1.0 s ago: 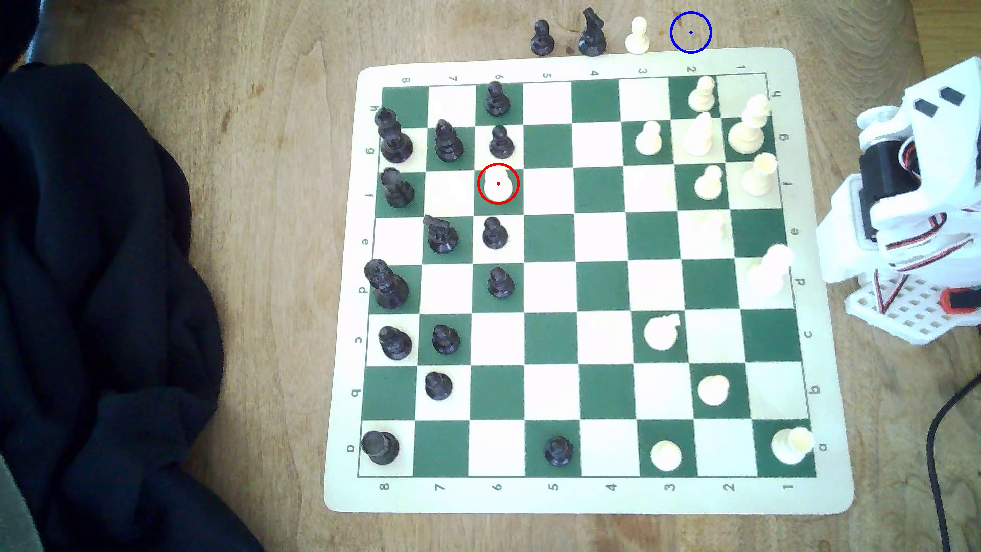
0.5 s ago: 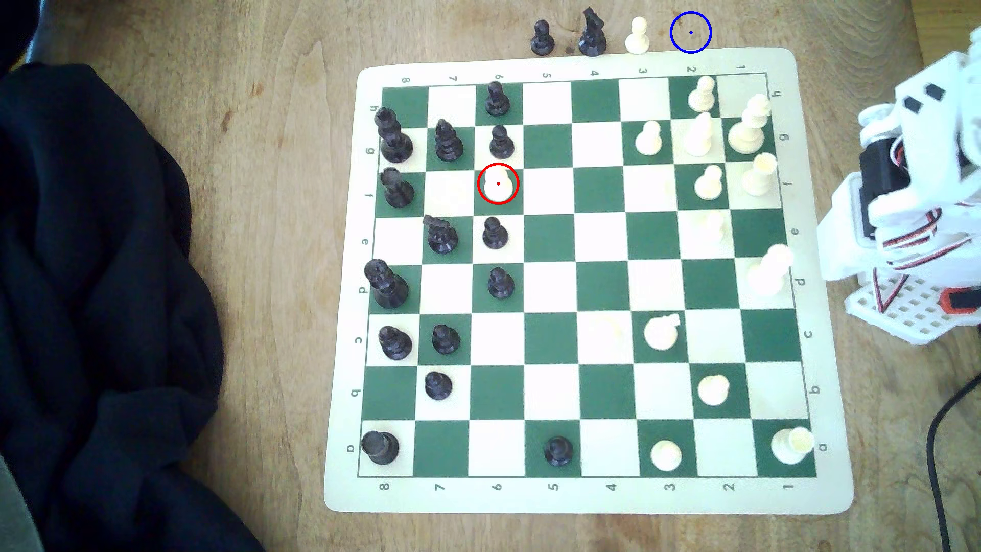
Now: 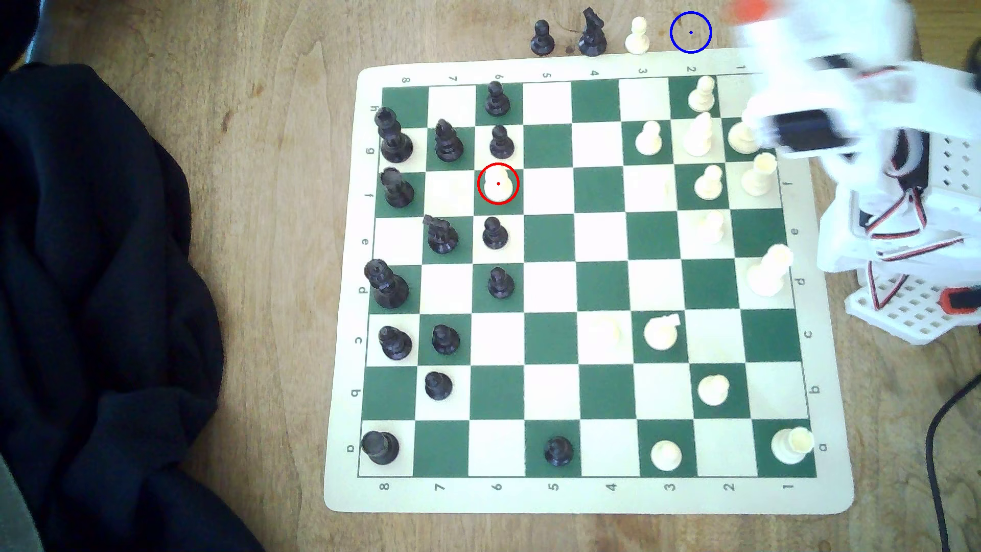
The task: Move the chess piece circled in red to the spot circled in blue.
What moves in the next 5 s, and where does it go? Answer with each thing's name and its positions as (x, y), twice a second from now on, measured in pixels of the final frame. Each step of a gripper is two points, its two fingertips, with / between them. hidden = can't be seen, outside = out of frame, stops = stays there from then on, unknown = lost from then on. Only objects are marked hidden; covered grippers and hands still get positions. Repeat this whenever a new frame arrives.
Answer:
white chess pawn: (498, 182) (498, 182) (498, 182) (498, 182) (498, 182) (498, 182) (498, 182) (498, 182) (498, 182) (502, 146) (607, 44)
gripper: (708, 5)/(708, 5) (589, 99)/(589, 99) (569, 118)/(569, 118) (528, 135)/(529, 132) (510, 149)/(517, 131) (488, 167)/(495, 149) (485, 182)/(492, 164) (485, 191)/(491, 173) (485, 190)/(489, 181) (484, 160)/(487, 150) (605, 33)/(612, 25)

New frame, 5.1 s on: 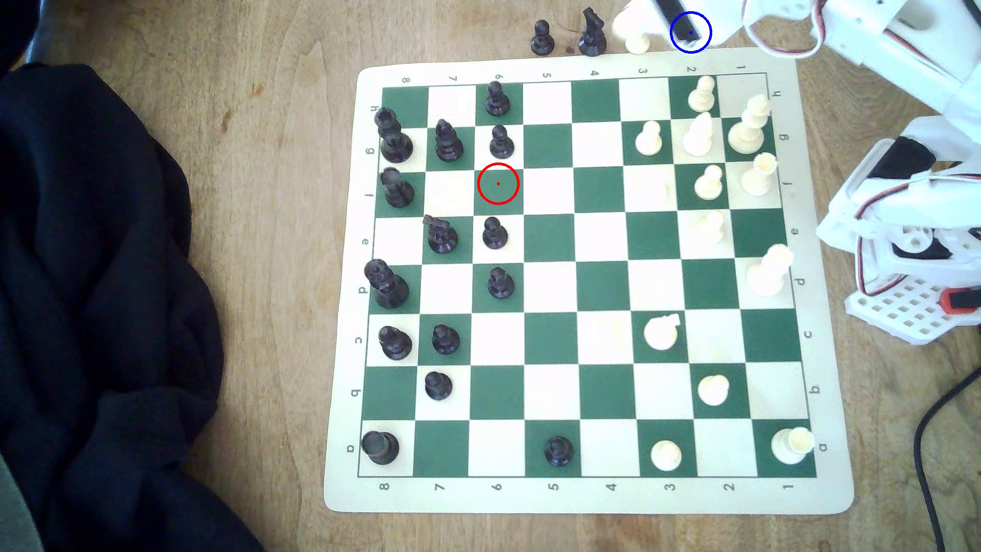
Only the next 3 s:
white chess pawn: (633, 21) (687, 18) (694, 27) stops
gripper: (622, 18)/(629, 10) (687, 8)/(695, 2) (681, 24)/(688, 18) (680, 30)/(688, 24) (675, 22)/(682, 16) (674, 22)/(684, 14) (686, 20)/outside

